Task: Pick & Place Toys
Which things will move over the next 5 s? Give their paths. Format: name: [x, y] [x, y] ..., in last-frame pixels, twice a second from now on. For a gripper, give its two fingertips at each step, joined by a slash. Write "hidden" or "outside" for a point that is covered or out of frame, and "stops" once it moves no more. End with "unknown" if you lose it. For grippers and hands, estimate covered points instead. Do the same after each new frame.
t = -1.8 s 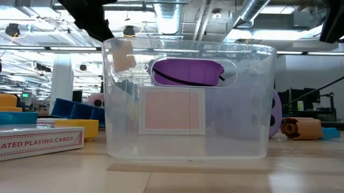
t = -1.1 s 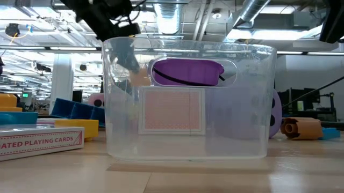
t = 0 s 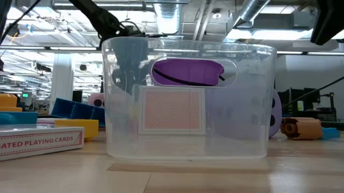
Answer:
yellow stepped toy block: [141, 103] [137, 110] stops
robot's left gripper: [147, 94]/[141, 96] [147, 100]/[143, 102] [149, 98]/[144, 101] [150, 97]/[145, 100] [162, 90]/[162, 90] [162, 101]/[162, 101] [156, 107]/[156, 107] [151, 103]/[151, 103] [142, 96]/[142, 96] [130, 98]/[130, 98] [131, 43]/[130, 43]
robot's right gripper: [316, 45]/[312, 43] [306, 49]/[303, 46] [305, 49]/[301, 47] [305, 49]/[301, 47] [306, 49]/[302, 46] [304, 48]/[300, 46] [302, 41]/[299, 40] [302, 40]/[299, 40] [303, 40]/[300, 39] [309, 38]/[305, 37] [307, 37]/[303, 36]

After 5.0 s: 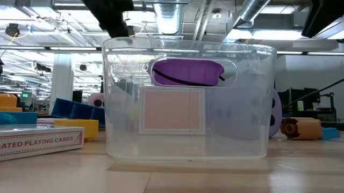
yellow square toy block: [5, 104] [5, 104] [5, 104] [5, 104] [5, 104] [4, 104] [3, 104] [2, 103] [53, 66] [126, 54] [138, 75]
robot's left gripper: [131, 43]/[130, 43] [96, 29]/[87, 17] [72, 18]/outside [19, 25]/[2, 7] [20, 85]/[0, 78] [7, 110]/outside outside outside [61, 67]/[61, 62] [126, 54]/[131, 51] [137, 86]/[143, 83]
robot's right gripper: [307, 37]/[303, 36] [311, 34]/[306, 33] [311, 34]/[306, 33] [300, 30]/[297, 29] [295, 30]/[292, 29] [296, 30]/[293, 29] stops

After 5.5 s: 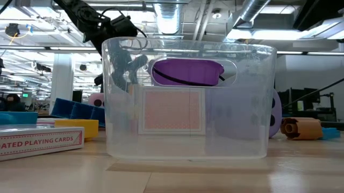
yellow square toy block: [137, 92] [137, 96] [137, 99] [137, 99] [137, 100] hidden hidden hidden hidden hidden hidden
robot's left gripper: [132, 93]/[138, 90] [134, 96]/[140, 94] [133, 97]/[140, 95] [132, 97]/[139, 95] [130, 97]/[140, 93] [133, 83]/[144, 78] [136, 34]/[141, 26] [125, 11]/outside [81, 37]/[63, 11] [6, 59]/outside outside
robot's right gripper: [298, 30]/[294, 28] [298, 30]/[294, 28] [298, 30]/[294, 28] [299, 30]/[294, 28] [300, 31]/[295, 29] [301, 31]/[296, 29] [297, 33]/[293, 31] [294, 25]/[291, 26] [292, 24]/[290, 25] [288, 26]/[287, 27] [284, 25]/[284, 26]

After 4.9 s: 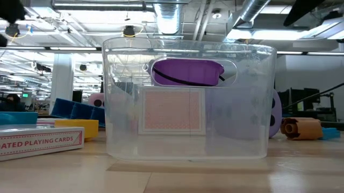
small yellow toy block: hidden hidden hidden hidden hidden hidden [44, 44] [101, 41] [127, 62] [136, 90] hidden
robot's left gripper: outside outside outside outside outside outside [43, 57]/[39, 51] [106, 48]/[108, 44] [133, 66]/[136, 63] [143, 89]/[146, 88] [137, 101]/[140, 102]
robot's right gripper: [284, 25]/[285, 26] [283, 25]/[284, 25] [283, 25]/[283, 25] [283, 25]/[283, 25] [283, 25]/[283, 25] [285, 32]/[285, 31] [286, 33]/[285, 31] [286, 33]/[285, 31] [288, 33]/[286, 31] [289, 34]/[287, 32] [292, 35]/[290, 34]

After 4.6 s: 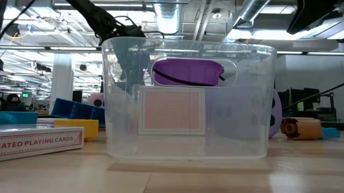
robot's left gripper: [143, 93]/[146, 93] [136, 102]/[138, 102] [134, 102]/[137, 103] [133, 101]/[137, 103] [133, 100]/[137, 102] [130, 73]/[133, 74] [116, 50]/[115, 45] [129, 16]/[124, 7] [140, 17]/[138, 10] [127, 53]/[126, 49] [116, 67]/[118, 68]
robot's right gripper: [290, 34]/[288, 32] [293, 35]/[290, 34] [293, 35]/[290, 34] [295, 36]/[292, 35] [295, 36]/[292, 35] [296, 36]/[293, 36] [295, 35]/[294, 36] [284, 10]/[286, 16] [283, 20]/[285, 21] stops

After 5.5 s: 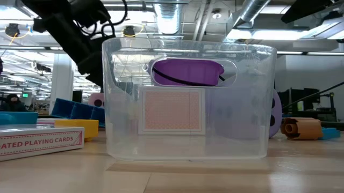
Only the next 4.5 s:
robot's left gripper: [116, 91]/[118, 94] [114, 97]/[115, 98] [114, 96]/[114, 98] [115, 93]/[115, 95] [115, 93]/[112, 96] [120, 85]/[118, 86] [118, 88]/[112, 87] [116, 96]/[106, 93] [118, 96]/[110, 94] [119, 93]/[111, 92]

